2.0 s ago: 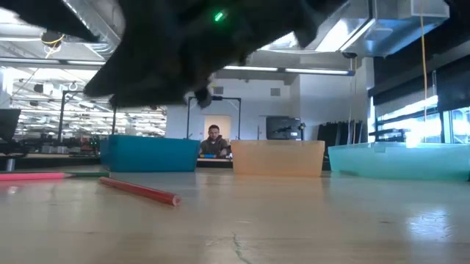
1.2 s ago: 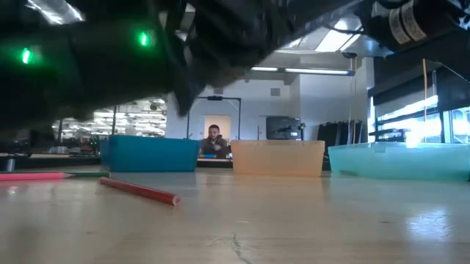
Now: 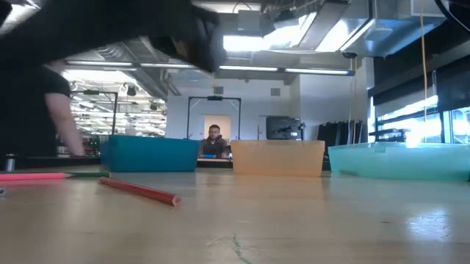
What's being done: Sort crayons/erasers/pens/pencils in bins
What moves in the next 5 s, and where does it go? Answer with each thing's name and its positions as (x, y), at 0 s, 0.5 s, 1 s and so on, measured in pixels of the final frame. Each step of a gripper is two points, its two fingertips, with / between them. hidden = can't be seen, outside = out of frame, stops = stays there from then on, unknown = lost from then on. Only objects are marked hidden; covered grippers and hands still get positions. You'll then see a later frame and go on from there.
blue crayon: hidden hidden hidden hidden (269, 257) (315, 257) (324, 256) (327, 258) (309, 227) (129, 176) (79, 172)
green pencil: (76, 175) (76, 175) hidden hidden (76, 175) (76, 175) (76, 175) (76, 175) (76, 175) (73, 174) (61, 172)
robot's left gripper: outside outside outside outside outside outside outside outside outside (42, 53)/(2, 41) (37, 45)/outside
robot's right gripper: outside outside outside outside/(136, 263) (162, 133)/(164, 127) (338, 198)/(254, 180) outside/(271, 245) outside (355, 229)/(343, 226) (296, 141)/(295, 141) (254, 106)/(253, 106)

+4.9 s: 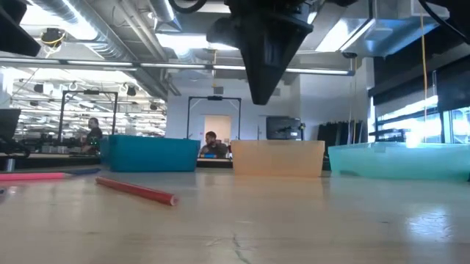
robot's left gripper: (32, 49)/outside (63, 41)/(45, 31) (75, 28)/(67, 20) (100, 42)/(102, 38) (105, 30)/(107, 23) (108, 28)/(111, 23) (110, 32)/(114, 29) (110, 33)/(115, 28) (110, 33)/(115, 28) (111, 28)/(115, 23) (110, 26)/(114, 19)
robot's right gripper: (262, 105)/(261, 105) (173, 108)/(173, 108) (141, 95)/(141, 95) (119, 97)/(119, 98) (92, 107)/(93, 108) (79, 147)/(82, 142) (65, 169)/(66, 158) (55, 150)/(58, 137) (61, 165)/(59, 152) (71, 159)/(72, 156) (68, 144)/(68, 144)

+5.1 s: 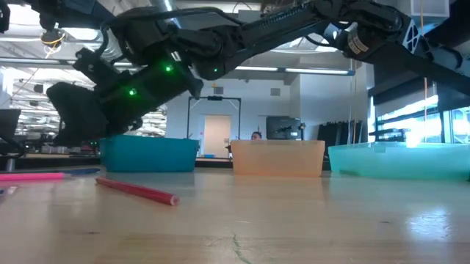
blue crayon: (79, 172) (83, 173) (88, 173) (117, 175) (146, 176) (160, 176) (176, 176) (204, 159) (233, 121) (249, 106) (249, 147)
robot's right gripper: (61, 141)/(61, 141) (63, 157)/(63, 157) (71, 171)/(71, 171) (93, 137)/(95, 136) (145, 170)/(137, 166) (168, 179)/(159, 176) (172, 178)/(169, 178) (215, 163)/(213, 163) (238, 113)/(236, 113) (252, 98)/(251, 99) (250, 119)/(249, 120)

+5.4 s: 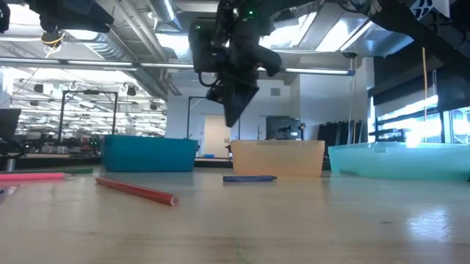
blue crayon: (250, 179) (261, 181) (266, 182) (266, 182) (269, 182) (267, 171) (282, 142) (332, 114) (369, 136) (368, 158) (361, 173)
robot's right gripper: (229, 125)/(228, 125) (243, 124)/(242, 124) (266, 108)/(265, 108) (272, 150)/(261, 149) (280, 189)/(272, 187) (273, 182)/(270, 182) (284, 146)/(282, 146) (331, 110)/(330, 110) (375, 138)/(378, 137) (371, 149)/(374, 149) (349, 138)/(352, 138)

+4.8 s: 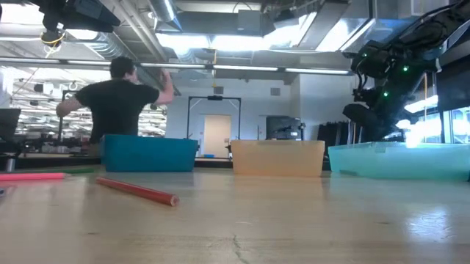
robot's left gripper: (114, 29)/(120, 23) (114, 30)/(119, 25) (114, 32)/(119, 27) (114, 32)/(119, 27) (114, 32)/(119, 27) (113, 35)/(118, 30) (114, 33)/(118, 29) (113, 35)/(118, 30) (112, 57)/(115, 51) (93, 79)/(95, 70) (65, 88)/(63, 78)
robot's right gripper: (362, 146)/(365, 146) (325, 114)/(328, 116) (278, 70)/(279, 72) (249, 97)/(250, 99) (213, 86)/(214, 87) (187, 87)/(189, 88) (171, 78)/(172, 79) (164, 61)/(166, 63) (139, 46)/(142, 50) outside outside

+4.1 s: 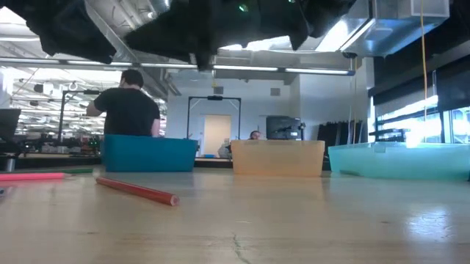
robot's left gripper: (112, 61)/(115, 54) (86, 79)/(86, 69) (63, 93)/(61, 83) (66, 90)/(67, 84) (74, 83)/(75, 79) (70, 84)/(70, 80) outside outside outside outside outside
robot's right gripper: (125, 41)/(128, 45) outside outside outside outside outside outside outside outside outside outside

